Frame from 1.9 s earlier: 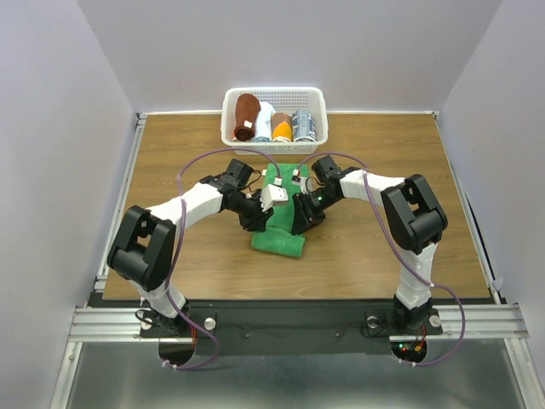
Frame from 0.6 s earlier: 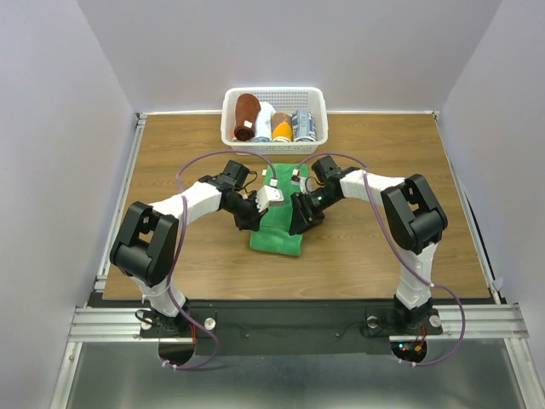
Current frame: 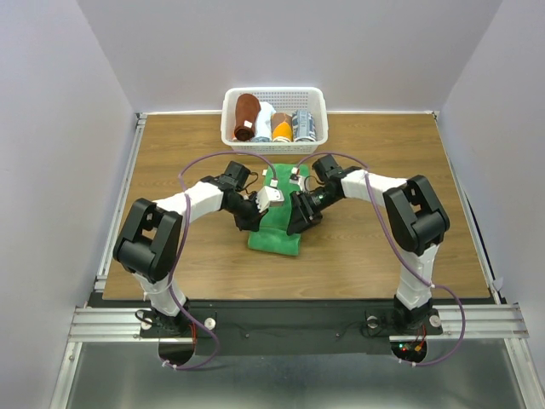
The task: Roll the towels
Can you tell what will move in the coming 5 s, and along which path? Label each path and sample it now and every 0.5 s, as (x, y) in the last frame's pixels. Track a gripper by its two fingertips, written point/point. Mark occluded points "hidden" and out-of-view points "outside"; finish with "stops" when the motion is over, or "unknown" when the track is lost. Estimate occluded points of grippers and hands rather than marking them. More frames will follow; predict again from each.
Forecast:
green towel: (280, 209) (279, 211) (279, 211) (280, 211) (282, 216) (283, 223) (281, 221) stops
robot's left gripper: (258, 229)/(258, 229) (254, 223)/(257, 236) (268, 246)/(264, 268) (271, 240)/(269, 257) (279, 252)/(278, 255) (279, 259)/(279, 262) (282, 257)/(282, 257) (281, 255)/(282, 255) (278, 254)/(278, 254) (246, 229)/(248, 231) (232, 213)/(238, 232)
robot's right gripper: (287, 234)/(293, 234) (290, 239)/(294, 238) (290, 239)/(293, 238) (290, 239)/(293, 238) (289, 237)/(300, 233) (325, 198)/(344, 190) (316, 213)/(329, 198) (290, 258)/(294, 239) (289, 255)/(289, 254) stops

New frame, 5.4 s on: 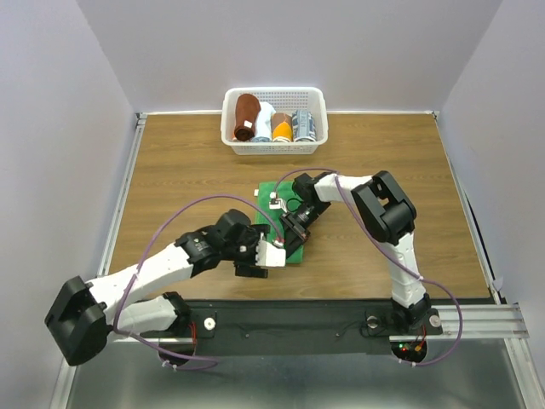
robot's left gripper: (261, 237)/(260, 264) (275, 249)/(272, 262) (275, 255)/(274, 260) (278, 246)/(278, 250) (277, 243)/(277, 244) (276, 243)/(277, 244) (264, 232)/(266, 236) (218, 193)/(224, 204) (248, 226)/(250, 255) (274, 232)/(270, 255) (276, 240)/(273, 249)
robot's right gripper: (286, 258)/(286, 258) (286, 259)/(287, 259) (292, 231)/(299, 230) (316, 201)/(324, 193) (291, 251)/(296, 232) (281, 250)/(283, 236) (282, 245)/(282, 244) (286, 250)/(287, 249) (285, 249)/(286, 249) stops

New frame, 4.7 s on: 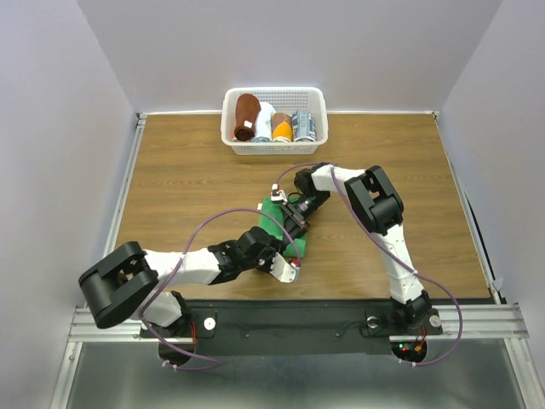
green towel: (282, 228) (285, 228) (288, 223) (287, 223) (285, 229) (282, 236) (280, 242) (277, 244) (281, 250) stops
robot's left gripper: (274, 237)/(270, 252) (279, 243)/(276, 253) (283, 233)/(282, 241) (283, 235)/(282, 240) (280, 243)/(280, 246) (274, 242)/(274, 249) (230, 196)/(236, 212) (206, 164)/(224, 187) (257, 238)/(254, 263) (274, 245)/(270, 262) (276, 252)/(274, 259)
robot's right gripper: (285, 248)/(286, 248) (287, 229)/(294, 229) (328, 185)/(339, 177) (308, 236)/(315, 213) (293, 248)/(296, 223) (291, 247)/(292, 241) (291, 259)/(291, 254) (287, 258)/(288, 256) (291, 261)/(292, 261) (291, 260)/(292, 261) (292, 257)/(295, 257)

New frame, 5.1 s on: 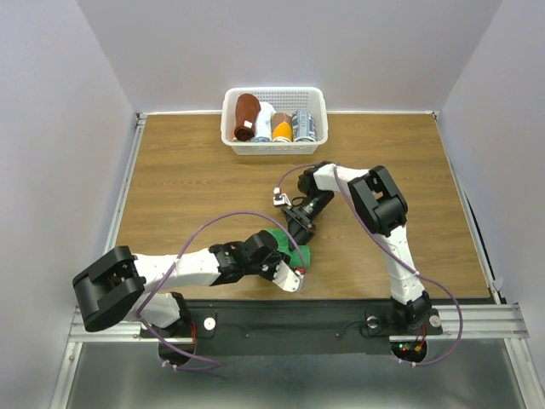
green towel: (284, 251) (287, 250) (287, 243) (285, 246) (283, 245) (282, 243) (286, 241) (286, 247) (288, 249) (295, 220) (301, 161)
robot's left gripper: (278, 254)/(275, 262) (282, 248)/(280, 255) (282, 244)/(282, 247) (280, 245)/(280, 247) (274, 243)/(275, 246) (225, 186)/(233, 198) (263, 236)/(262, 260) (280, 238)/(275, 259) (284, 246)/(282, 253) (284, 252)/(283, 261) (300, 143)/(305, 148)
robot's right gripper: (291, 251)/(296, 252) (318, 193)/(330, 180) (321, 230)/(330, 210) (293, 254)/(297, 228) (289, 250)/(290, 244) (292, 248)/(292, 243) (292, 246)/(292, 243) (292, 253)/(292, 253) (295, 258)/(295, 258) (321, 210)/(329, 209) (359, 194)/(368, 195)

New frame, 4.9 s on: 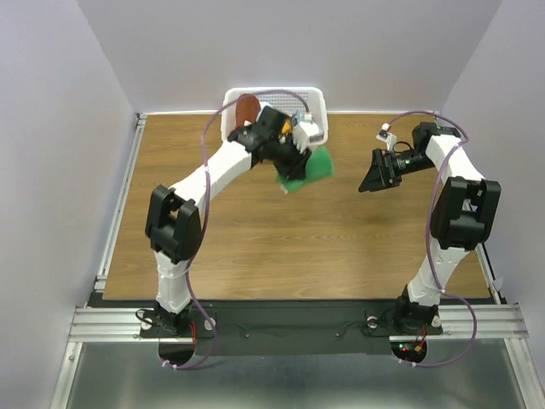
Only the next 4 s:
green towel: (305, 169) (285, 132) (273, 112) (273, 117) stops
robot's left gripper: (300, 169)/(305, 175) (269, 103)/(276, 105) (269, 119)/(276, 118) (269, 124)/(276, 122) (263, 124)/(277, 120) (258, 113)/(280, 107) (260, 90)/(286, 93) (235, 126)/(262, 138) unknown
robot's right gripper: (358, 191)/(368, 191) (357, 202)/(365, 205) (356, 206)/(364, 209) (356, 206)/(364, 209) (355, 207)/(363, 211) (355, 207)/(362, 212) (357, 205)/(364, 208) (364, 197)/(382, 194) unknown

